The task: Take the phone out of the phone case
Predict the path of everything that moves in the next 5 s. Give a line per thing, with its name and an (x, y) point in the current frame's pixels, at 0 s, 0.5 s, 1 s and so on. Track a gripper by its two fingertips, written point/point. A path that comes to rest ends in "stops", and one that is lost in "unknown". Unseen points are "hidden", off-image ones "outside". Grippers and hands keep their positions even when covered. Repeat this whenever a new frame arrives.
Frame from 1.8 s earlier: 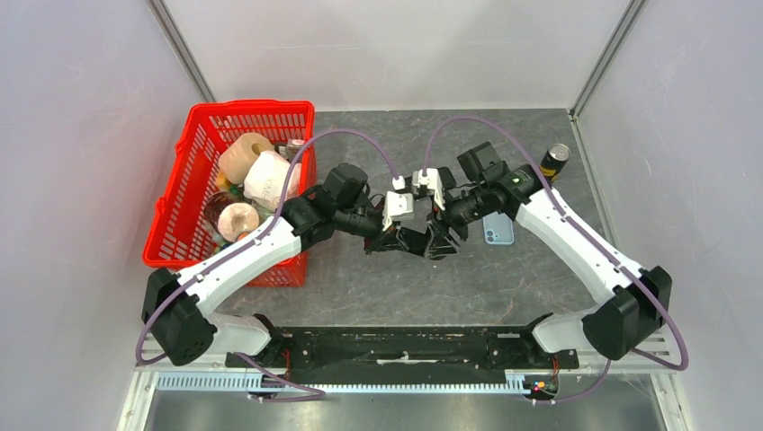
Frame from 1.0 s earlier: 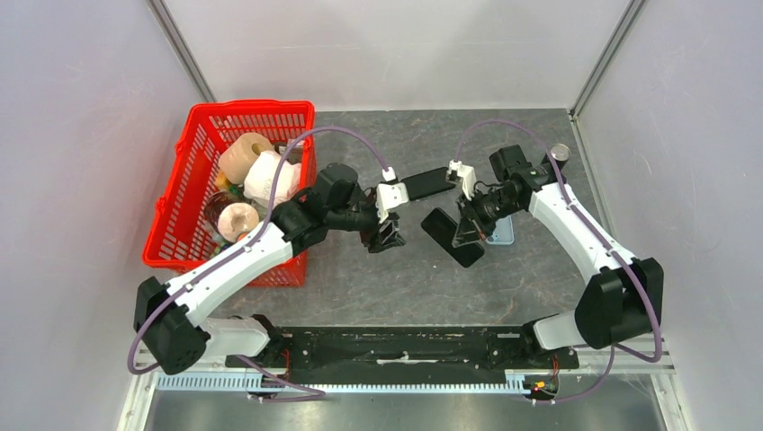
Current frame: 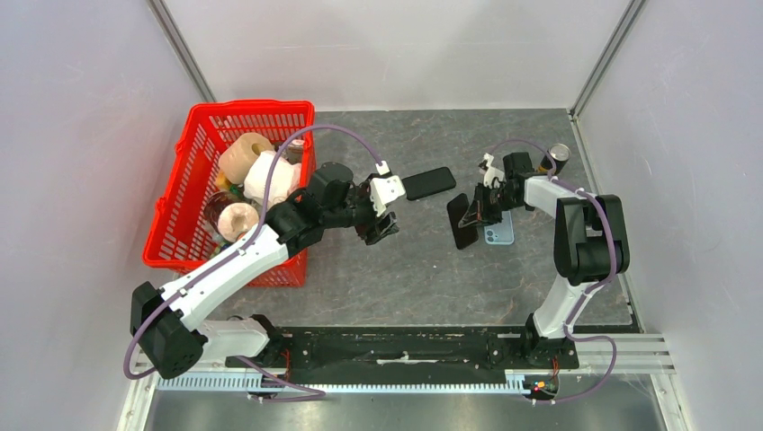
robot's left gripper: (389, 206)/(398, 228) (389, 206)/(399, 229) (390, 207)/(399, 230) (384, 207)/(395, 235) (396, 199)/(408, 227) (410, 166)/(424, 188) (408, 145)/(425, 164) (406, 121)/(426, 140) (404, 130)/(420, 151) (402, 164)/(416, 186) (397, 154)/(414, 178)
robot's right gripper: (463, 226)/(463, 226) (462, 225)/(470, 228) (464, 221)/(481, 225) (459, 205)/(482, 203) (468, 195)/(496, 185) (489, 198)/(521, 189) (496, 202)/(528, 195) (497, 202)/(529, 196) (495, 205)/(526, 199) (491, 208)/(520, 202) (484, 202)/(512, 197)

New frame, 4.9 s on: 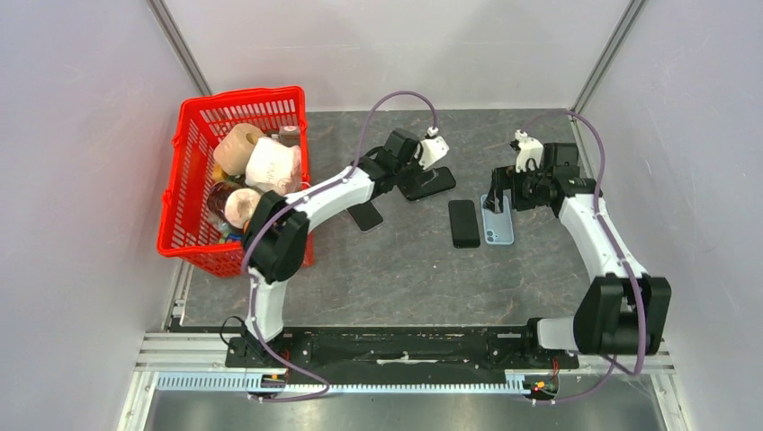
black phone: (464, 224) (464, 224) (464, 224) (468, 233) (474, 244) (478, 249) (478, 249) (479, 248) (480, 244) stops
black phone in dark case: (428, 183) (428, 183) (428, 184) (427, 201) (431, 225) (435, 242) stops
robot's left gripper: (398, 157)/(414, 180) (371, 153)/(392, 181) (358, 168)/(379, 196) (355, 165)/(377, 193) (352, 169)/(374, 197) (344, 169)/(368, 197) (343, 170)/(367, 198) (343, 174)/(366, 202) stops
robot's right gripper: (486, 205)/(513, 200) (447, 161)/(473, 152) (436, 164)/(459, 153) (439, 186)/(458, 173) (428, 216)/(445, 200) (440, 222)/(457, 201) (464, 256)/(480, 233) (468, 265)/(484, 243) (469, 250)/(480, 236) (460, 229)/(471, 219) (462, 231)/(478, 214)

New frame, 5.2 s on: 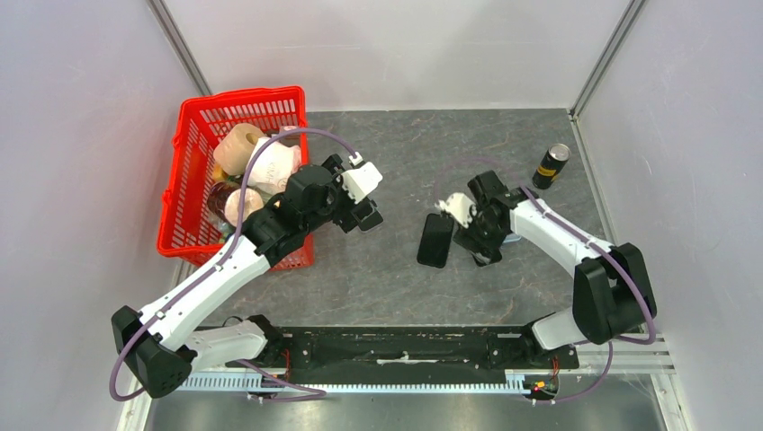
black phone: (480, 239) (480, 237) (475, 227) (473, 222) stops
black phone in dark case: (435, 240) (435, 240) (435, 240) (435, 240) (432, 241) (427, 242) (421, 245) stops
robot's right gripper: (481, 259)/(493, 238) (492, 271)/(501, 247) (486, 249)/(496, 226) (468, 247)/(481, 226) (458, 239)/(472, 219) (447, 224)/(461, 203) (428, 230)/(440, 207) (417, 242)/(436, 221) (411, 253)/(433, 238) stops

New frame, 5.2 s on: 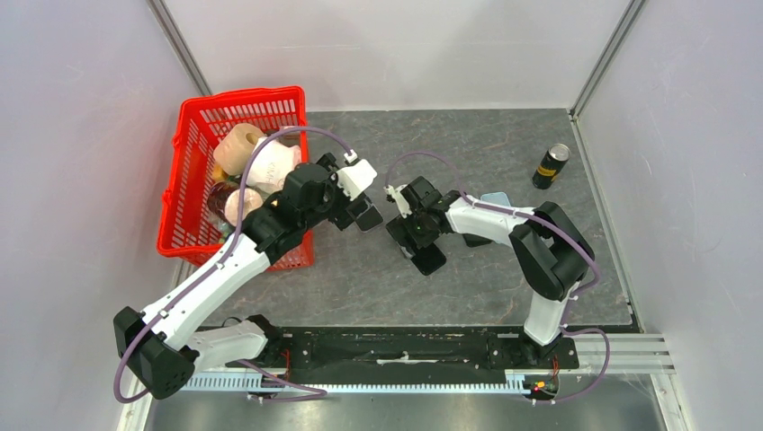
black phone in dark case: (418, 248) (418, 248) (423, 245) (423, 232) (418, 206) (416, 206) (416, 205) (410, 202) (383, 195) (377, 217) (384, 215)
robot's left gripper: (333, 175)/(357, 203) (329, 174)/(354, 201) (328, 176)/(353, 201) (324, 169)/(351, 191) (363, 172)/(381, 183) (390, 188)/(401, 189) (407, 196)/(407, 196) (398, 192)/(399, 192) (371, 188)/(372, 190) (365, 214)/(366, 216) (375, 210)/(375, 212)
robot's right gripper: (406, 255)/(429, 237) (408, 252)/(427, 237) (412, 252)/(430, 236) (415, 237)/(431, 219) (408, 213)/(423, 189) (404, 212)/(418, 187) (406, 211)/(421, 186) (409, 210)/(429, 178) (424, 213)/(442, 182) (411, 237)/(416, 209) (403, 230)/(403, 228)

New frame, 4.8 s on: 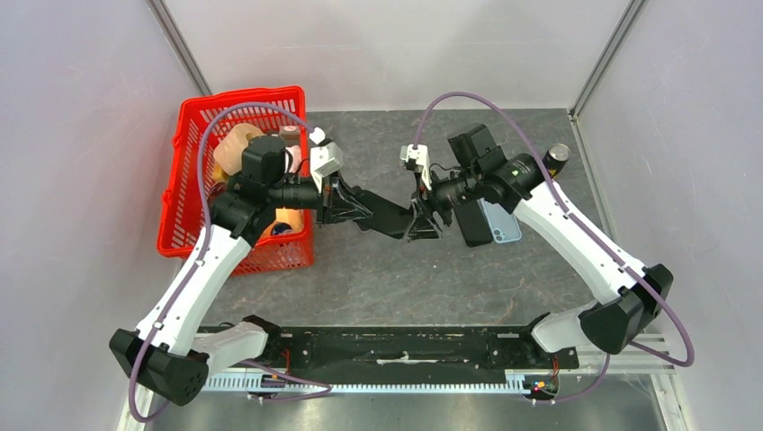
black phone in dark case: (381, 213) (387, 218) (392, 219) (394, 224) (398, 229) (405, 234) (407, 231) (398, 225) (405, 217) stops
robot's left gripper: (372, 209)/(372, 211) (377, 202)/(379, 217) (386, 195)/(388, 209) (390, 203)/(390, 204) (395, 211)/(395, 212) (399, 215)/(398, 216) (402, 214)/(401, 213) (408, 203)/(408, 203) (368, 156)/(375, 163) (359, 197)/(360, 228) (377, 217)/(376, 235)
robot's right gripper: (404, 237)/(406, 219) (406, 232)/(407, 231) (411, 231)/(411, 229) (414, 237)/(414, 235) (422, 241)/(422, 238) (428, 240)/(429, 237) (434, 233)/(434, 231) (418, 224)/(418, 221) (431, 226)/(431, 223) (429, 228)/(428, 225) (422, 230)/(422, 227)

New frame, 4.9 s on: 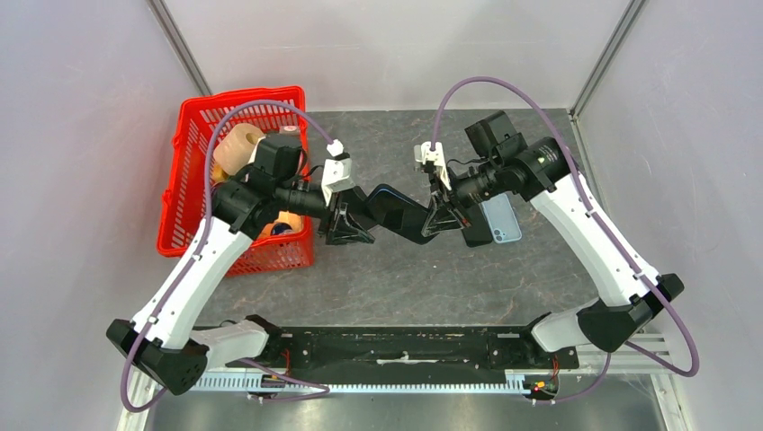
black phone in dark case: (401, 214) (401, 215) (405, 232) (412, 244) (409, 241) (404, 235) (404, 229) (404, 232) (404, 243) (408, 250) (412, 255)
robot's left gripper: (376, 215)/(374, 238) (378, 224)/(378, 228) (380, 242)/(378, 246) (381, 251)/(380, 254) (377, 245)/(377, 246) (364, 219)/(358, 245) (381, 229)/(378, 250) (386, 236)/(386, 238) (384, 252)/(383, 257) (380, 261)/(377, 266) (379, 261)/(376, 265)
robot's right gripper: (422, 229)/(422, 227) (423, 231)/(423, 229) (427, 245)/(426, 242) (434, 258)/(433, 256) (433, 257)/(433, 255) (428, 250)/(428, 248) (427, 243)/(427, 240) (426, 241)/(426, 238) (428, 252)/(428, 250) (431, 262)/(431, 260) (435, 267)/(434, 265)

